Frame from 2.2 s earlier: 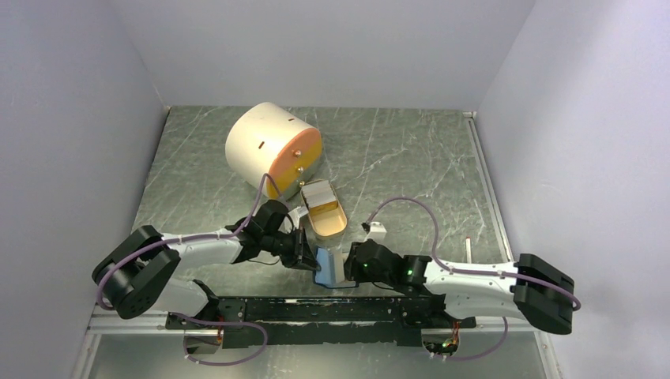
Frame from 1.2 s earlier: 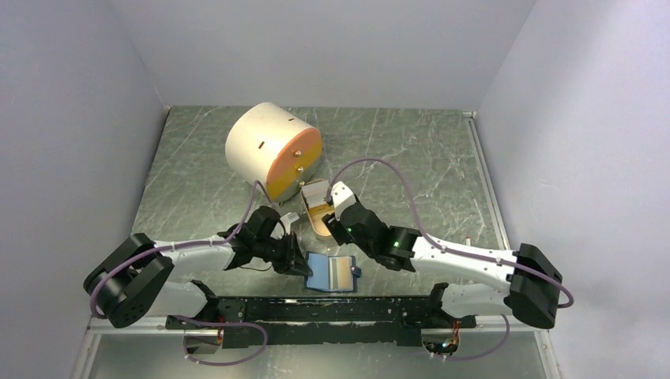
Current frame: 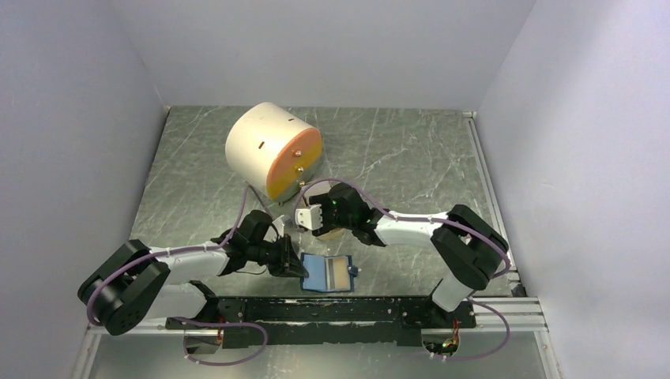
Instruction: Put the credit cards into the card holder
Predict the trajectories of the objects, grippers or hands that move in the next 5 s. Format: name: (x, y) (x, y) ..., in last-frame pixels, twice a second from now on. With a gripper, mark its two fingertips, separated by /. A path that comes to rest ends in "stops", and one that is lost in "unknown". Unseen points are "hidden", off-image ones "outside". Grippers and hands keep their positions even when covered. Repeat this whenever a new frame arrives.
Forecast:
orange credit card: hidden hidden hidden hidden hidden hidden (327, 216) (334, 243) (337, 262) (333, 265) (330, 267)
robot's right gripper: (320, 214)/(319, 196) (322, 209)/(321, 194) (322, 205)/(321, 194) (323, 203)/(323, 200) (324, 207)/(324, 206) (329, 201)/(329, 201) (329, 200)/(329, 200) (341, 253)/(341, 253) (341, 262)/(341, 262) (334, 271)/(334, 271) (333, 267)/(333, 267)

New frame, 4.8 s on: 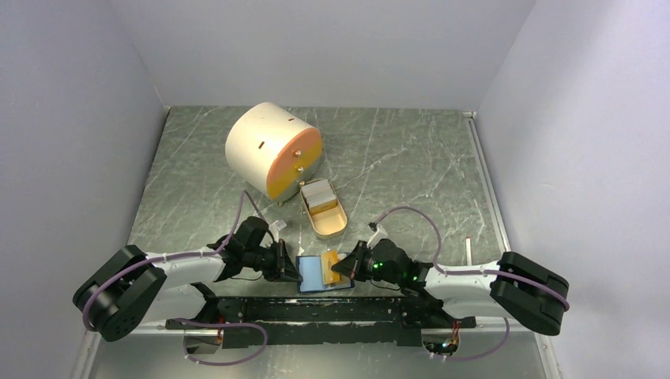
orange credit card: (331, 267) (331, 267) (333, 266) (331, 269) (330, 271) (329, 272) (327, 272) (325, 273) (321, 273) stops
robot's right gripper: (333, 267)/(333, 267) (332, 269)/(332, 269) (336, 266)/(336, 266) (332, 270)/(332, 270) (331, 273)/(331, 273) (325, 273)/(326, 273) (328, 268)/(336, 270) (319, 270)/(325, 271) stops

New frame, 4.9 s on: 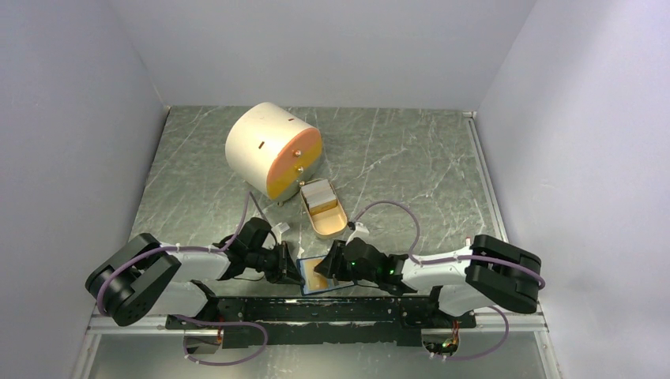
robot's left gripper: (304, 282)/(304, 282) (304, 283)/(304, 283) (307, 281)/(310, 279) (311, 279)/(314, 276) (309, 277)/(313, 274) (309, 276)/(313, 273) (310, 270)/(314, 268) (310, 267)/(310, 267) (306, 267)/(306, 267) stops
robot's right gripper: (315, 269)/(324, 270) (314, 270)/(321, 271) (321, 271)/(326, 271) (320, 271)/(324, 271) (318, 266)/(325, 267) (337, 261)/(348, 261) (338, 262)/(353, 266) (334, 259)/(349, 256) (341, 256)/(351, 253) (337, 263)/(343, 261) (339, 268)/(345, 266)

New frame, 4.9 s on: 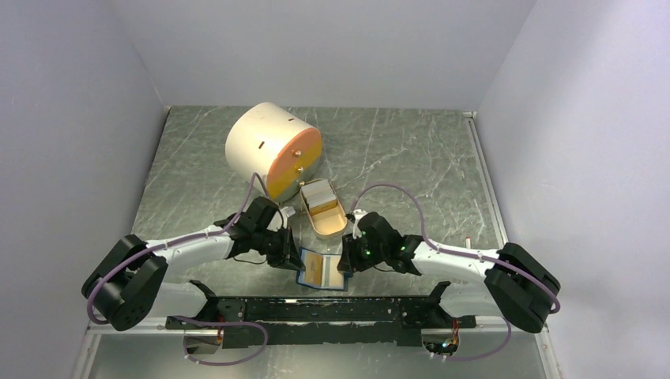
robot's left gripper: (304, 268)/(304, 268) (301, 267)/(301, 267) (301, 265)/(301, 264) (300, 265)/(300, 265) (300, 264)/(301, 264) (301, 264)/(301, 264) (300, 265)/(300, 265) (300, 265)/(300, 265) (312, 262)/(315, 261) (323, 267)/(324, 267) (324, 262)/(326, 261)
robot's right gripper: (338, 267)/(345, 265) (340, 273)/(346, 271) (351, 272)/(356, 271) (352, 264)/(359, 265) (355, 263)/(361, 264) (343, 259)/(354, 261) (344, 262)/(355, 263) (353, 262)/(353, 262) stops

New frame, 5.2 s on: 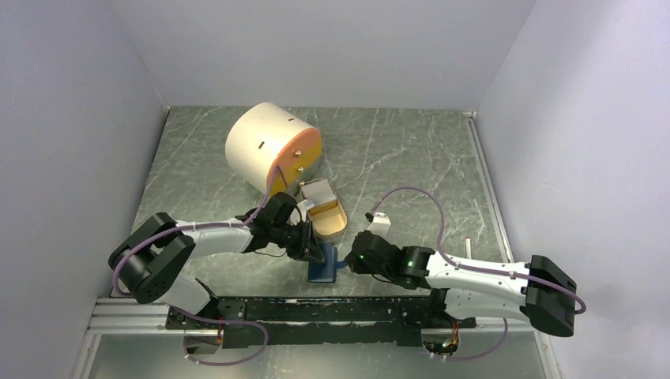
robot's left gripper: (323, 261)/(325, 261) (321, 262)/(323, 261) (322, 266)/(323, 265) (320, 269)/(322, 268) (313, 267)/(317, 266) (311, 269)/(315, 268) (312, 270)/(315, 269) (316, 271)/(319, 270) stops
robot's right gripper: (347, 259)/(347, 259) (343, 259)/(343, 259) (338, 262)/(339, 262) (334, 262)/(334, 262) (333, 263)/(336, 263) (334, 262)/(338, 262) (336, 261)/(336, 261) (333, 260)/(333, 260) stops

